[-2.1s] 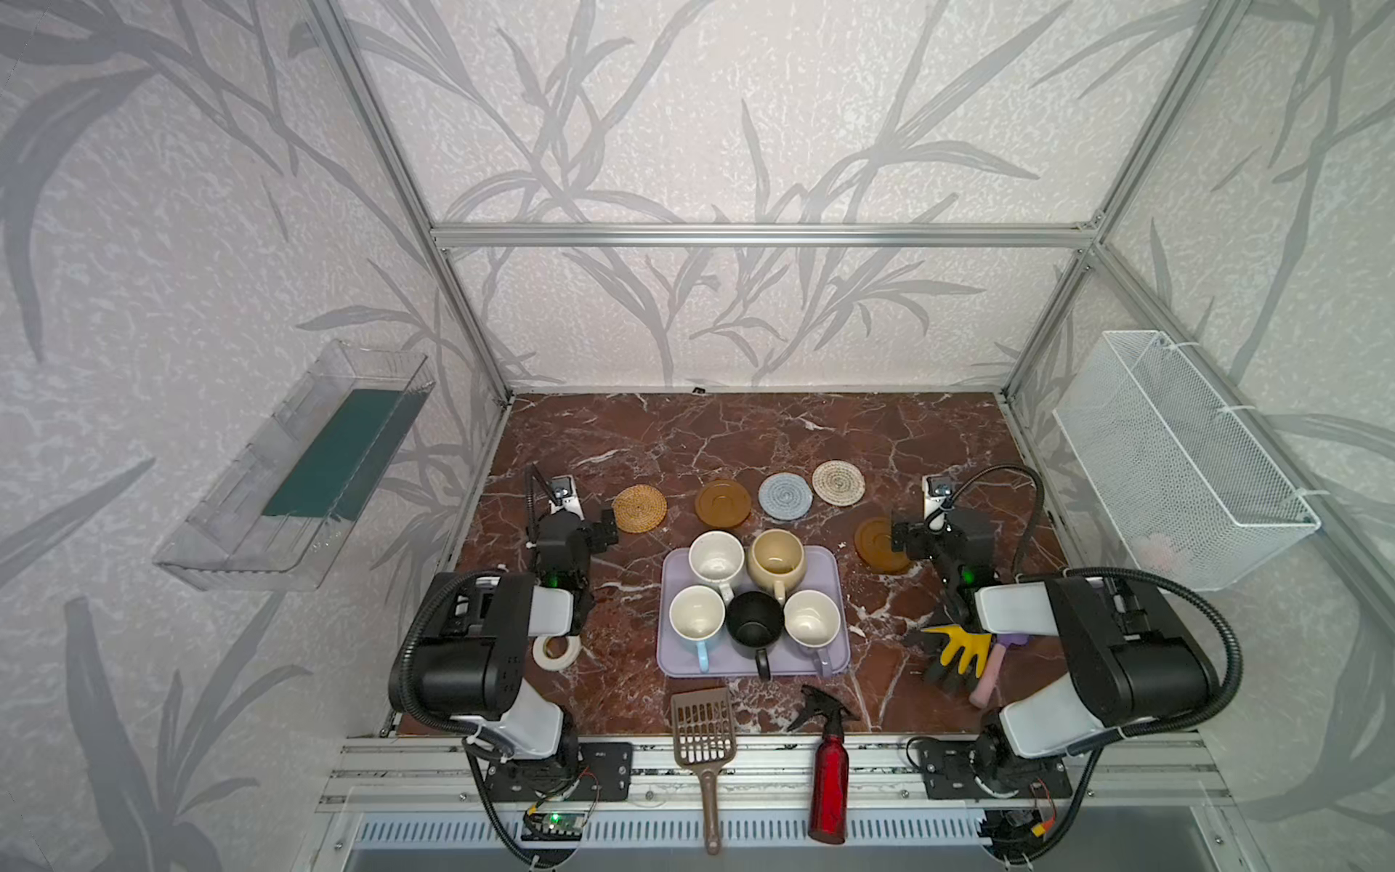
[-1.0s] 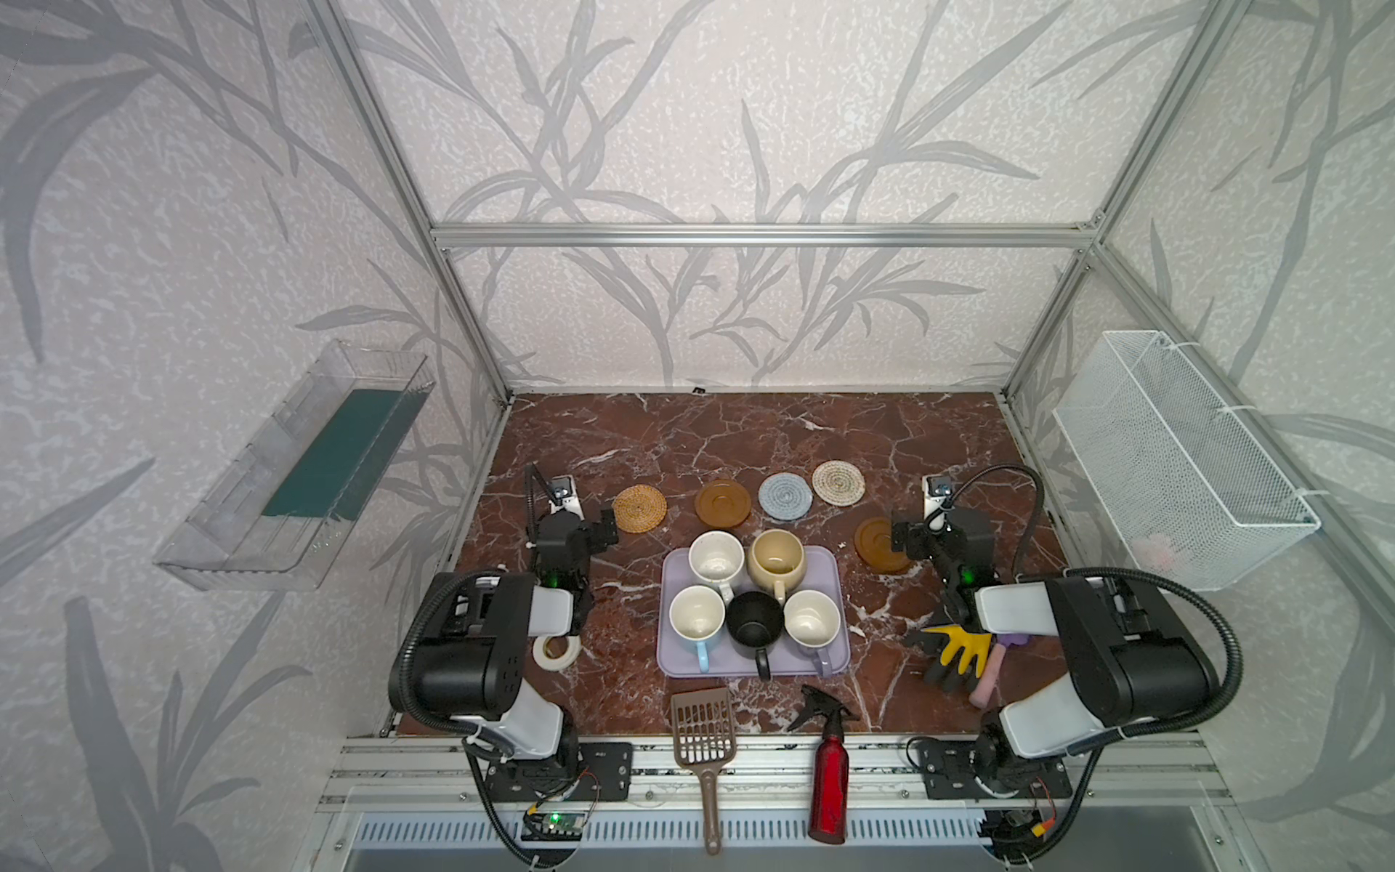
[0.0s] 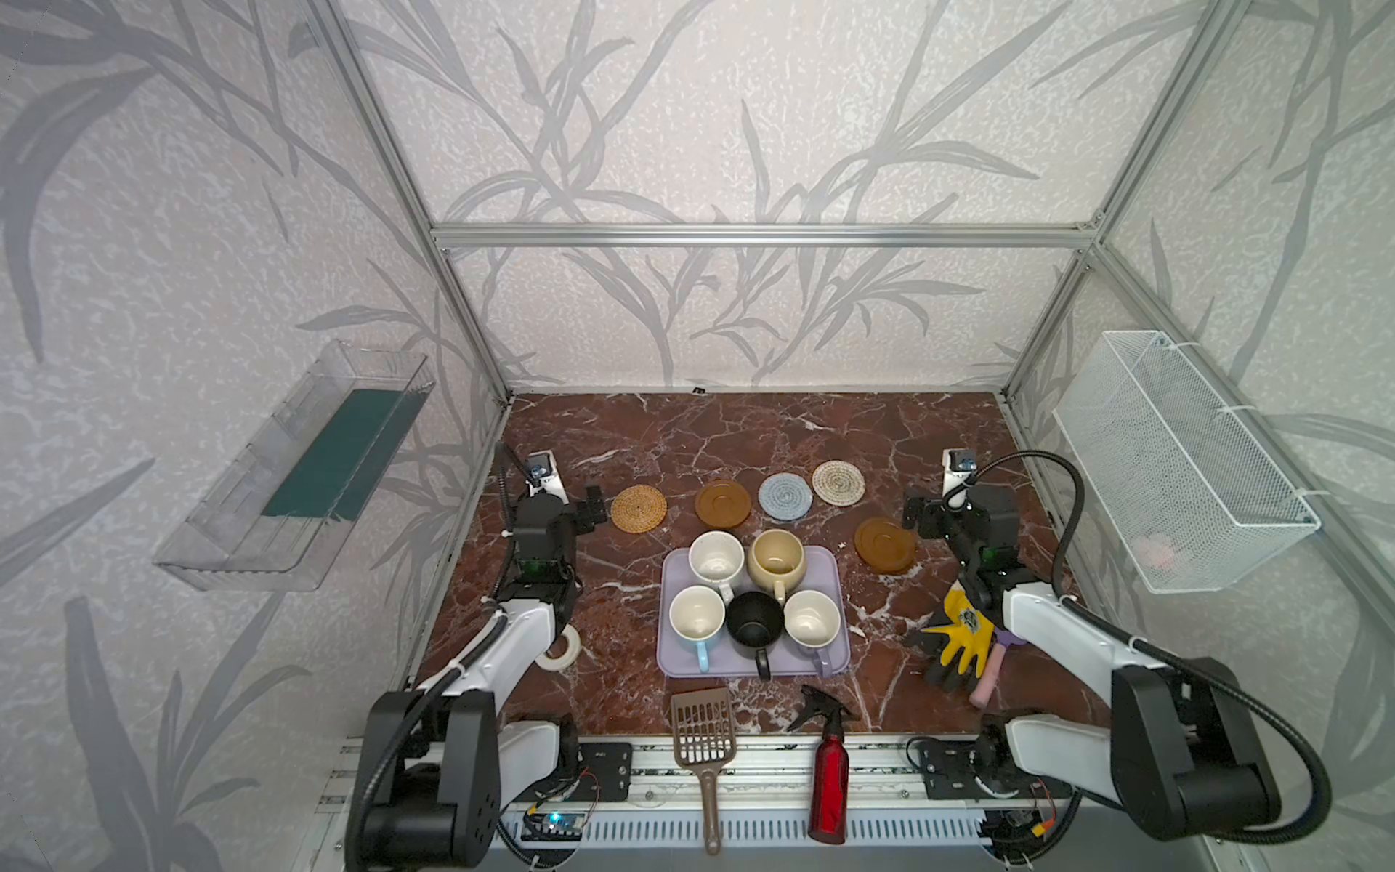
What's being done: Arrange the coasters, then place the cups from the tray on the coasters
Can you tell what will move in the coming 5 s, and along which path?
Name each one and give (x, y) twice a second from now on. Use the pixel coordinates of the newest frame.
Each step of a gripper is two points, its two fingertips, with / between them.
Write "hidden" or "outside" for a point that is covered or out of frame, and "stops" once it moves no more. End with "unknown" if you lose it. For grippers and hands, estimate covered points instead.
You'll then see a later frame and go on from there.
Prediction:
robot's left gripper: (529, 490)/(587, 478) (543, 489)/(596, 467) (589, 516)/(636, 495) (610, 516)/(646, 502) (619, 511)/(650, 503) (617, 523)/(644, 517) (607, 527)/(633, 522) (614, 486)/(642, 482) (621, 498)/(649, 495) (616, 516)/(643, 514) (616, 481)/(649, 477)
robot's right gripper: (905, 488)/(961, 486) (883, 500)/(933, 502) (842, 507)/(892, 499) (826, 511)/(874, 505) (807, 504)/(852, 498) (801, 503)/(846, 501) (802, 501)/(847, 499) (794, 500)/(839, 498) stops

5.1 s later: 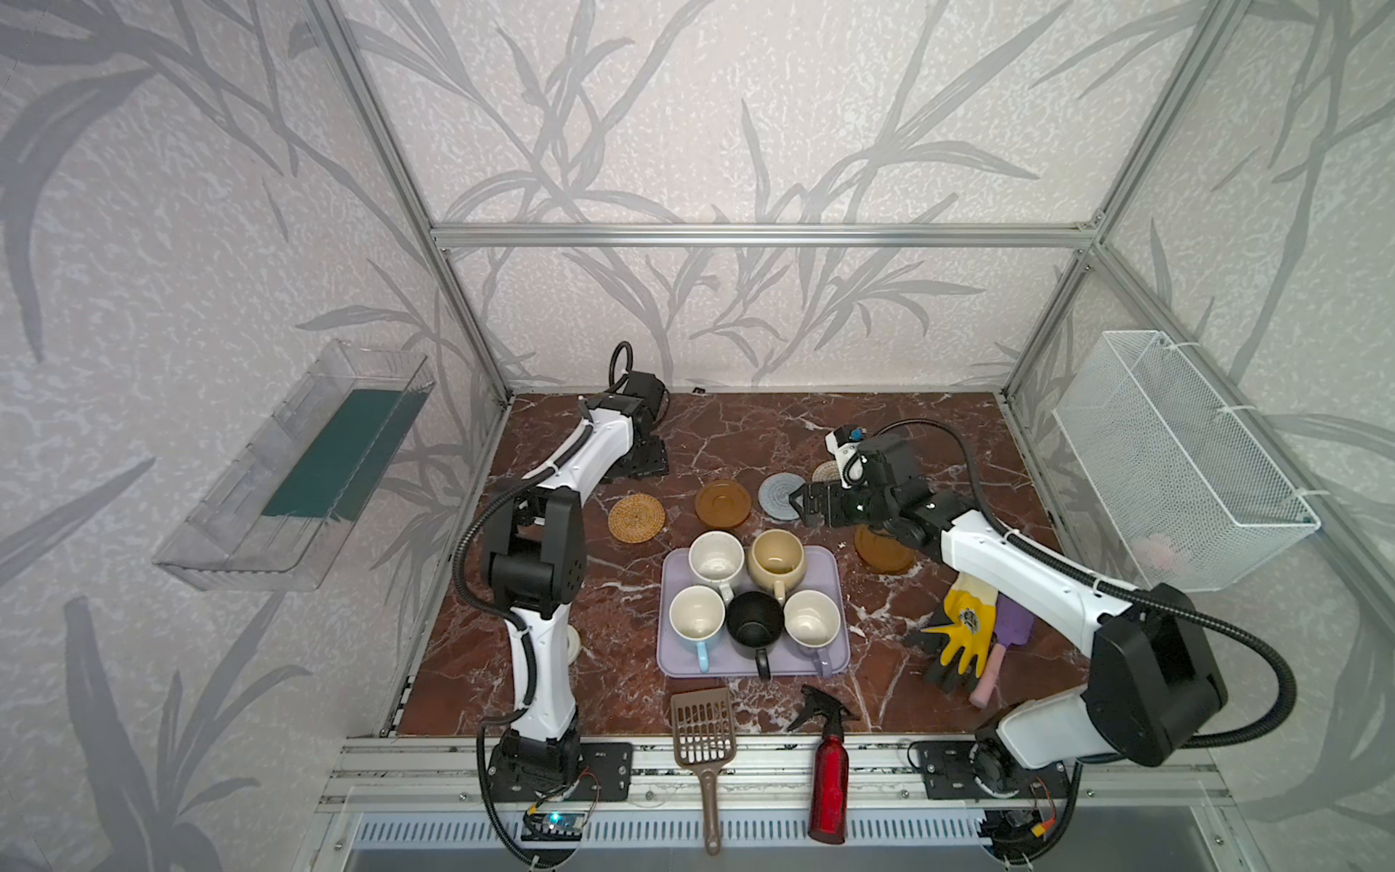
robot's left gripper: (614, 476)/(654, 471) (675, 482)/(721, 483) (689, 504)/(729, 509) (686, 507)/(714, 511) (664, 506)/(692, 509) (671, 508)/(701, 509) (668, 491)/(707, 490) (646, 459)/(699, 450) (669, 486)/(716, 473) stops
robot's right gripper: (789, 500)/(834, 494) (787, 504)/(832, 495) (782, 502)/(826, 493) (782, 505)/(825, 496) (780, 505)/(823, 498) (780, 505)/(823, 498) (781, 498)/(825, 492) (781, 486)/(809, 484) (776, 496)/(797, 492) (773, 504)/(792, 500) (765, 514)/(784, 510)

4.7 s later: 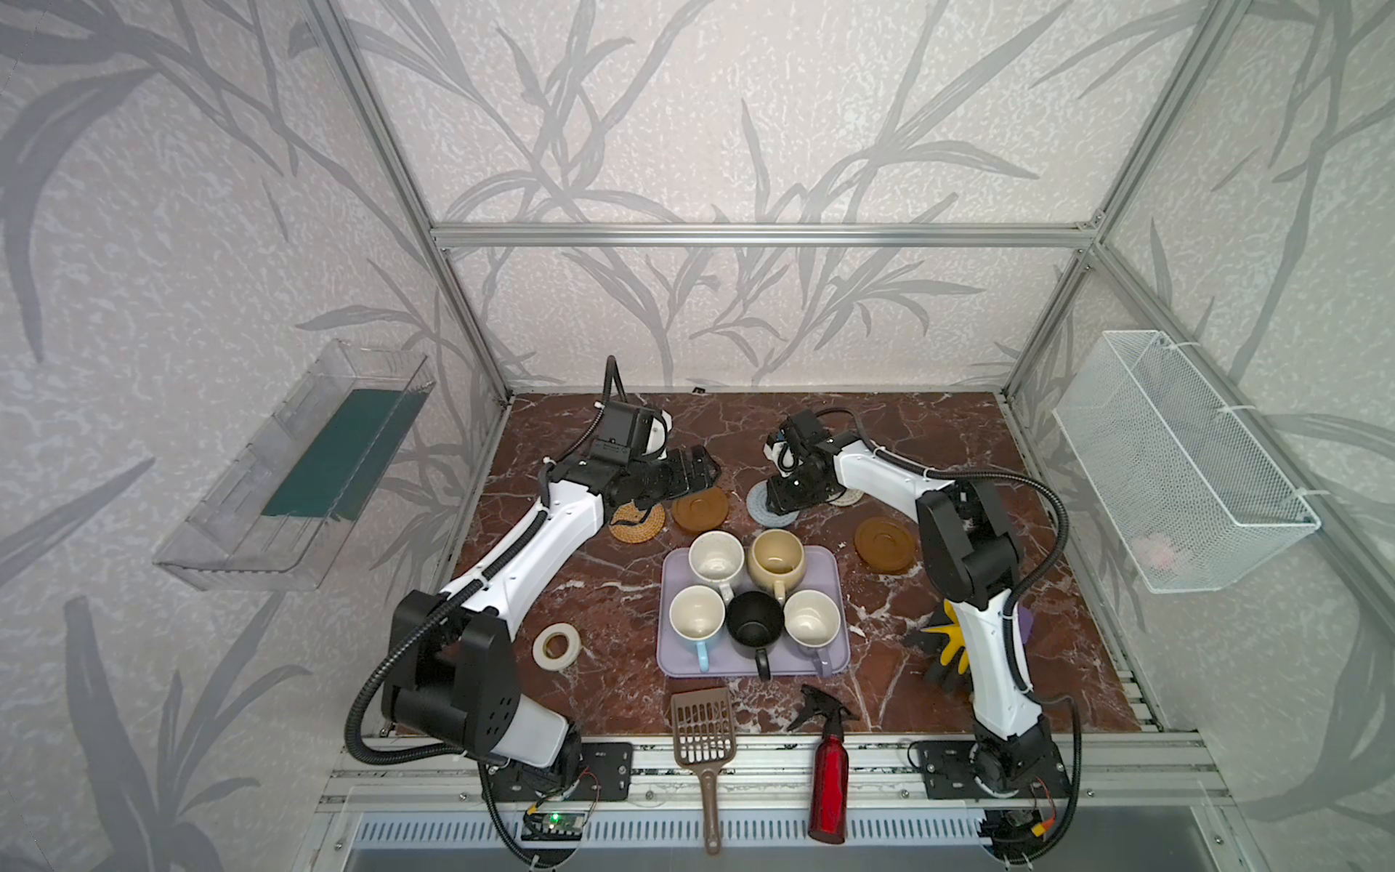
cream patterned coaster: (837, 482) (837, 482) (837, 482) (837, 482) (837, 482) (837, 486) (837, 504) stops
robot's left gripper: (676, 487)/(721, 471) (676, 488)/(721, 472) (676, 480)/(719, 462) (699, 474)/(740, 456) (718, 461)/(762, 447) (720, 466)/(765, 454) (717, 474)/(762, 461) (716, 470)/(761, 455) (715, 462)/(762, 450) (753, 460)/(804, 456) (764, 478)/(816, 479)
robot's right gripper: (765, 510)/(783, 506) (768, 511)/(788, 507) (779, 481)/(810, 476) (809, 464)/(851, 463) (818, 478)/(857, 472) (823, 488)/(851, 483) (825, 511)/(853, 504) (823, 518)/(854, 510) (841, 500)/(891, 494) (876, 535)/(926, 536) (890, 550)/(926, 549)

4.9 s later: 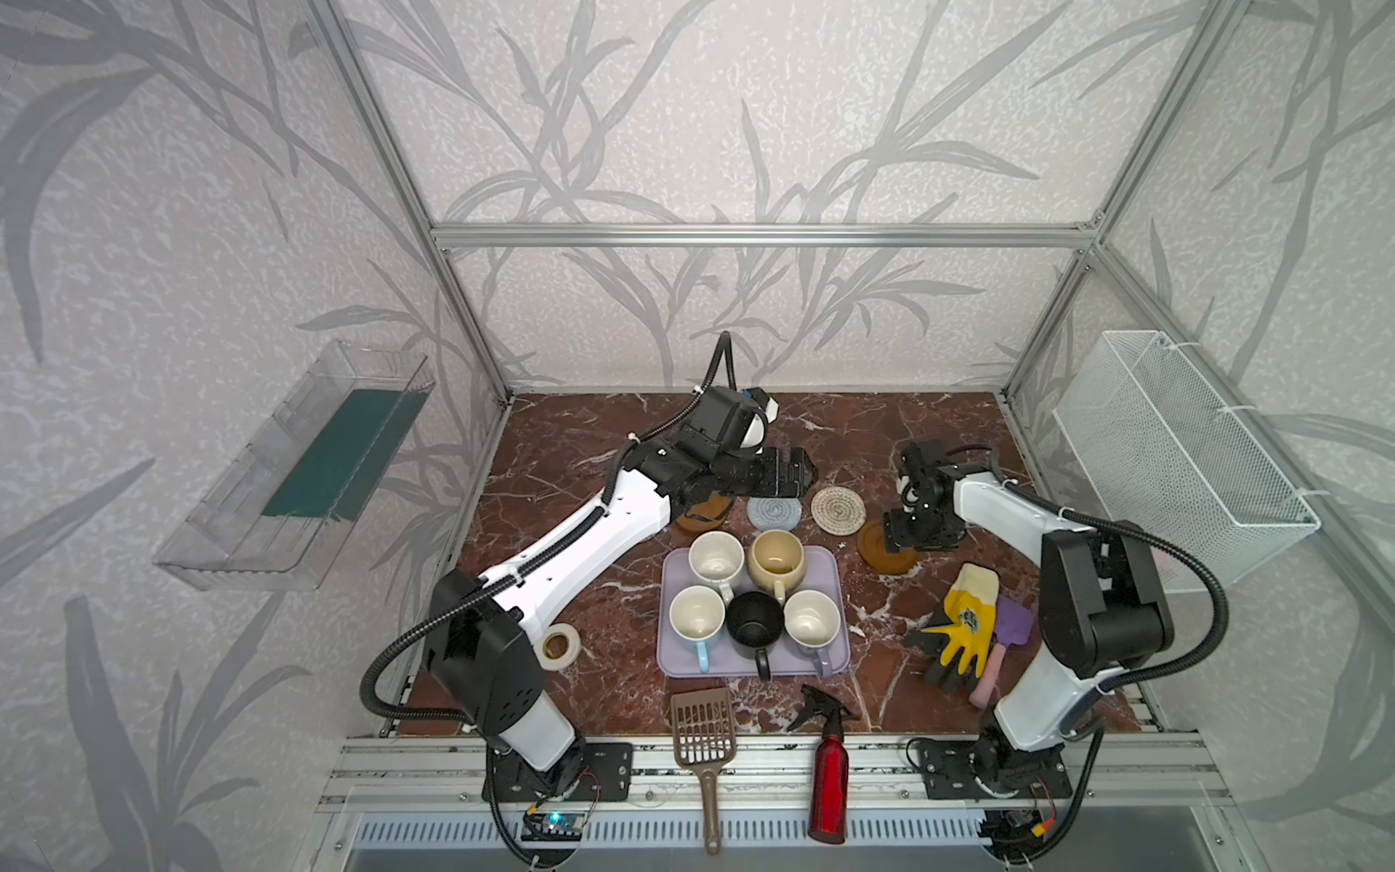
brown wooden coaster: (885, 545) (885, 545) (894, 541) (902, 538) (902, 538) (902, 538) (902, 538) (902, 538) (900, 527) (898, 516) (897, 513)
robot's left gripper: (767, 476)/(818, 476) (758, 481)/(810, 484) (750, 484)/(803, 487) (737, 483)/(788, 484) (734, 483)/(785, 484) (731, 473)/(782, 474) stops
robot's right gripper: (887, 547)/(925, 547) (895, 551)/(926, 549) (906, 535)/(935, 534) (906, 522)/(934, 520) (905, 537)/(935, 535) (904, 540)/(936, 539) (902, 534)/(934, 532) (902, 534)/(934, 531) (902, 533)/(933, 532) (896, 511)/(927, 512) (897, 509)/(927, 510)

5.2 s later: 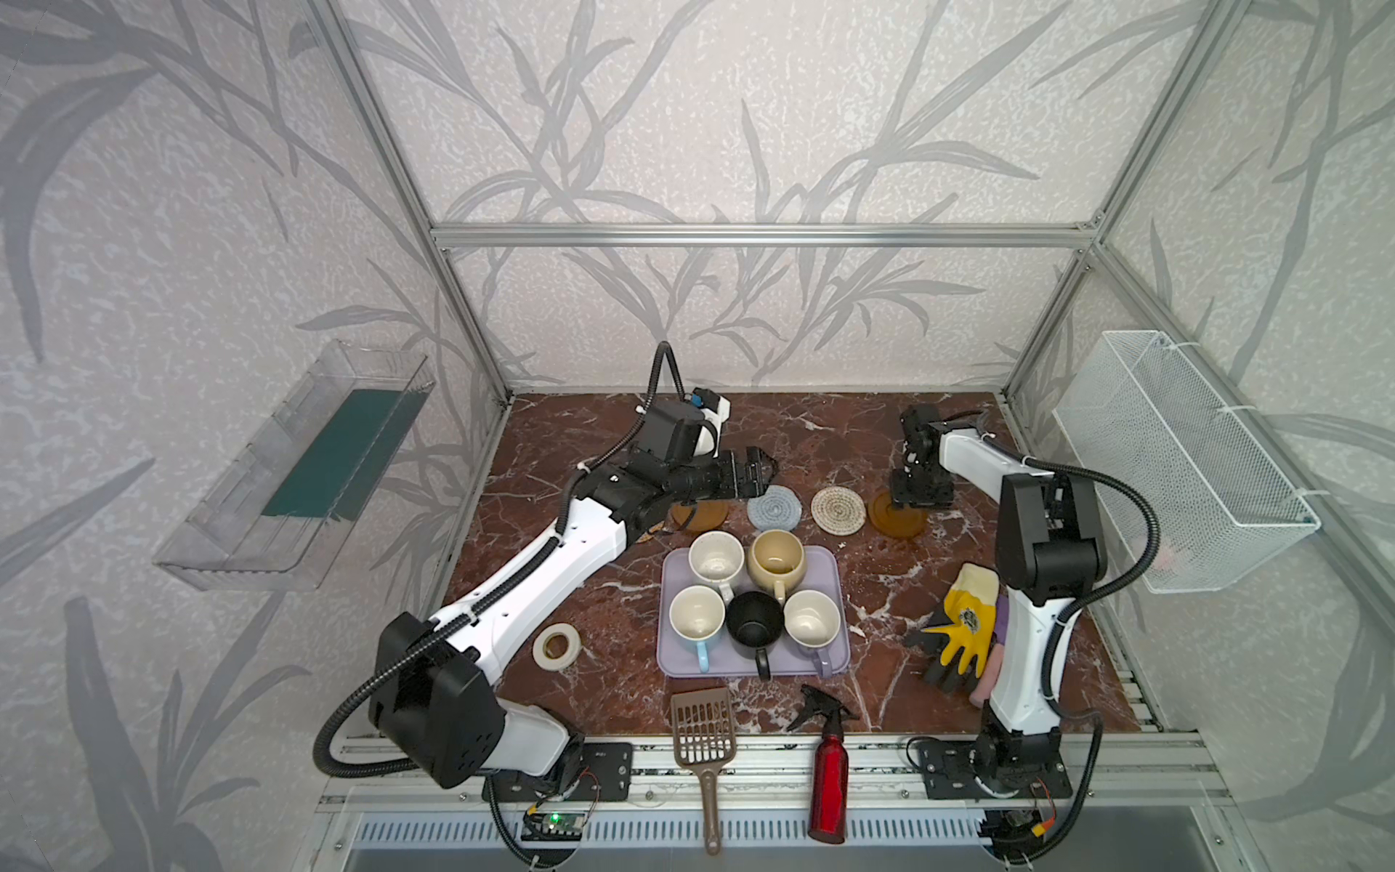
robot's left gripper: (730, 470)/(778, 467) (721, 476)/(771, 471) (690, 515)/(737, 510) (679, 566)/(724, 565) (688, 583)/(729, 586) (695, 583)/(731, 586) (698, 585)/(729, 588) (700, 588)/(724, 591) (704, 588)/(719, 591) (709, 584)/(719, 586) (709, 571)/(719, 573)
robot's right gripper: (897, 506)/(927, 507) (899, 492)/(935, 493) (879, 474)/(932, 478) (844, 514)/(889, 519) (822, 524)/(865, 529) (821, 523)/(864, 527) (821, 523)/(862, 528) (820, 523)/(862, 528) (820, 524)/(861, 529) (817, 527)/(857, 529) (808, 529)/(845, 528)

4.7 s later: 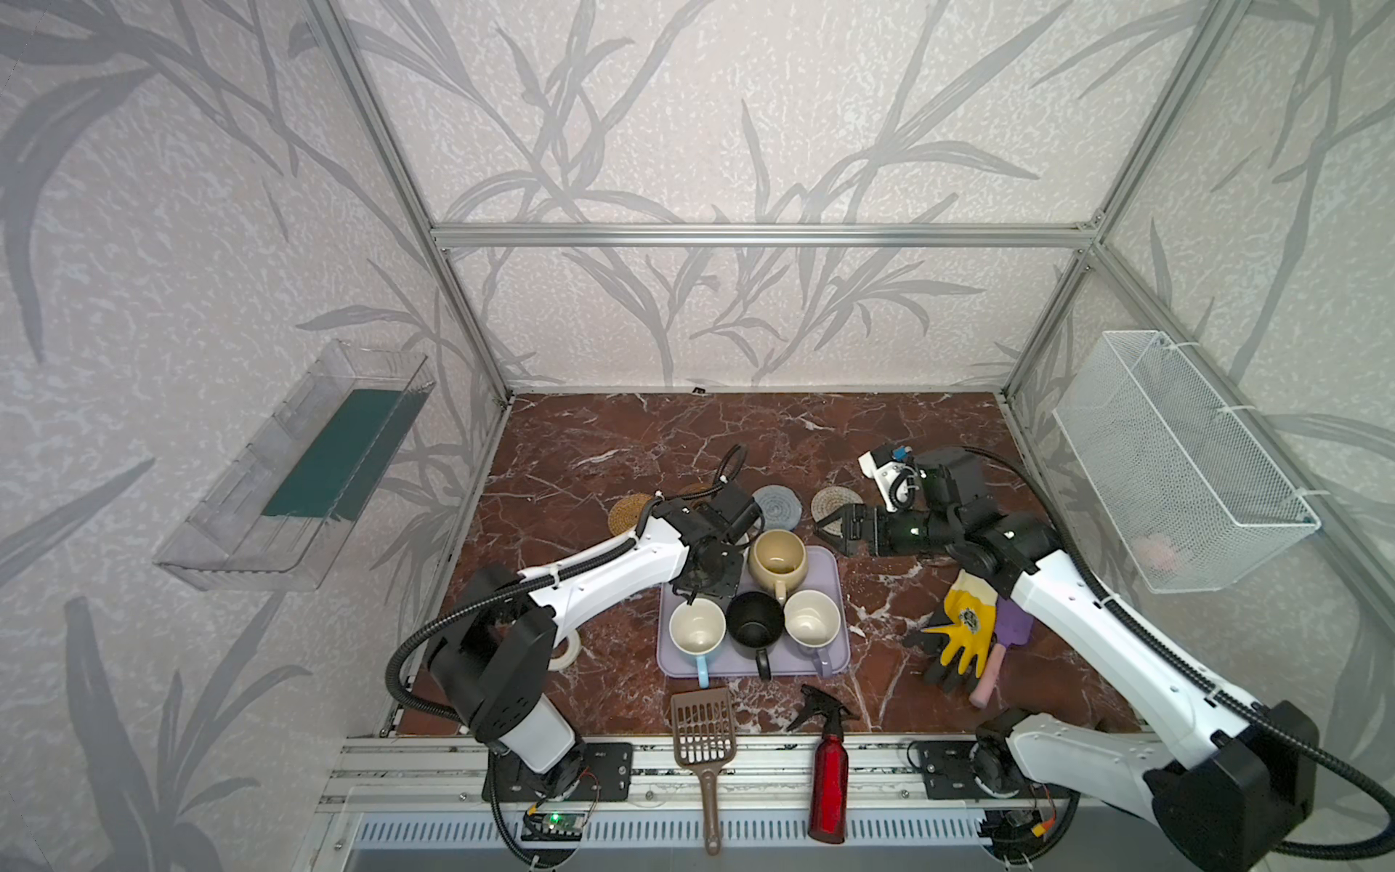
robot's left gripper: (709, 582)/(719, 585) (706, 562)/(716, 565) (688, 525)/(698, 527) (644, 502)/(654, 502) (630, 500)/(641, 499) (626, 512)/(635, 511) (628, 520)/(638, 519) (629, 521)/(638, 521) (628, 523)/(637, 522) (618, 526)/(640, 523) (594, 519)/(649, 507)
robot's right gripper: (814, 530)/(852, 531) (804, 530)/(841, 528) (773, 534)/(811, 526) (734, 517)/(777, 508) (695, 500)/(738, 492) (680, 520)/(723, 514) (677, 516)/(718, 510) (677, 516)/(719, 510) (678, 518)/(720, 512) (679, 518)/(722, 512) (694, 529)/(740, 517)

